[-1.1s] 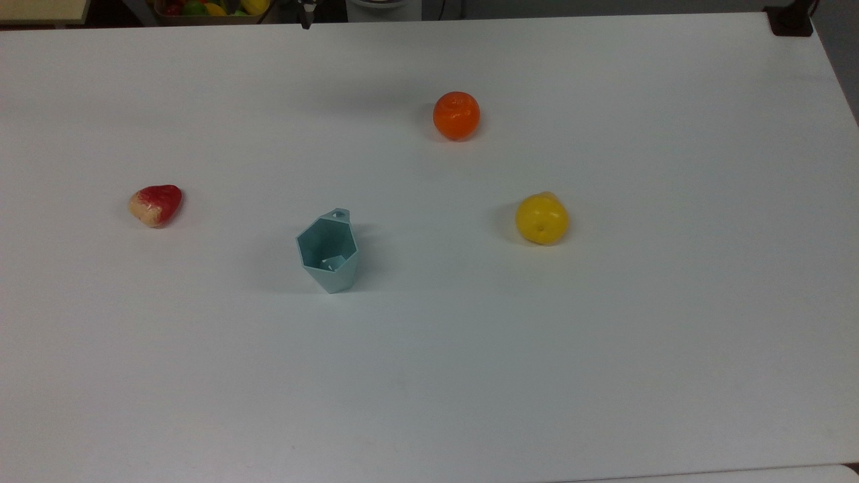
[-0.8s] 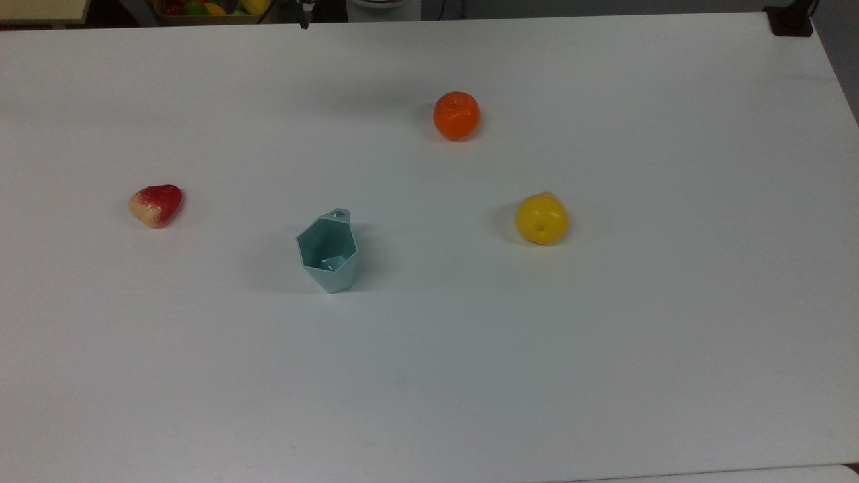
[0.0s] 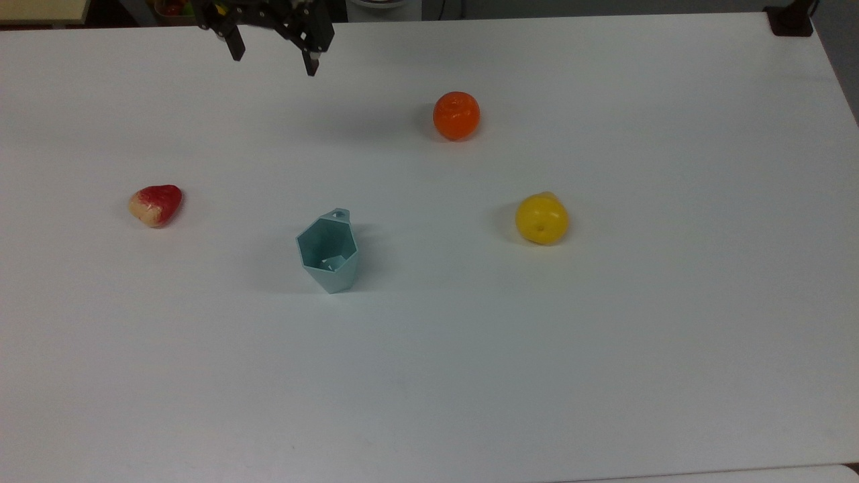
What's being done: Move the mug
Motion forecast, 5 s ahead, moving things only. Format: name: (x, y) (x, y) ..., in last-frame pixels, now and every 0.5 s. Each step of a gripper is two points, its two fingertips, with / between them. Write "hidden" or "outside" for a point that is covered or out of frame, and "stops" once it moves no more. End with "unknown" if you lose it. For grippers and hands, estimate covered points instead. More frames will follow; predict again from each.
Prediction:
gripper: (243, 58)/(310, 71) (278, 107)/(344, 117) (313, 169)/(371, 182) (324, 197)/(375, 208) (324, 206)/(374, 216) (327, 215)/(374, 225) (326, 228)/(367, 238) (336, 233)/(369, 241) (346, 236)/(364, 240) (348, 236)/(362, 240) (341, 229)/(356, 233)

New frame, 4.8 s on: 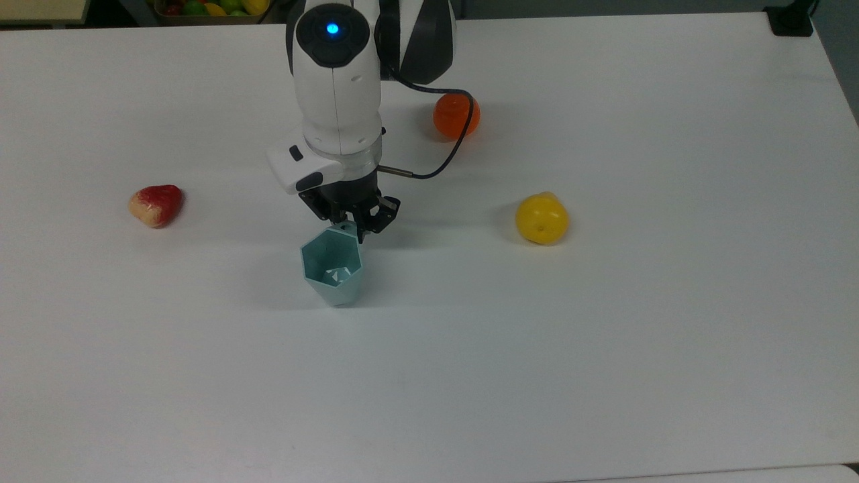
light blue hexagonal mug: (333, 264) (307, 223) (277, 175) (250, 132) (247, 127) (258, 138) (265, 147) stops
gripper: (346, 235)/(361, 238) (325, 206)/(340, 211) (303, 145)/(318, 150) (266, 101)/(282, 106) (261, 97)/(275, 101) (275, 111)/(288, 116) (282, 121)/(295, 125) (271, 111)/(305, 122) (216, 77)/(272, 98) (179, 36)/(241, 57) (180, 32)/(242, 54)

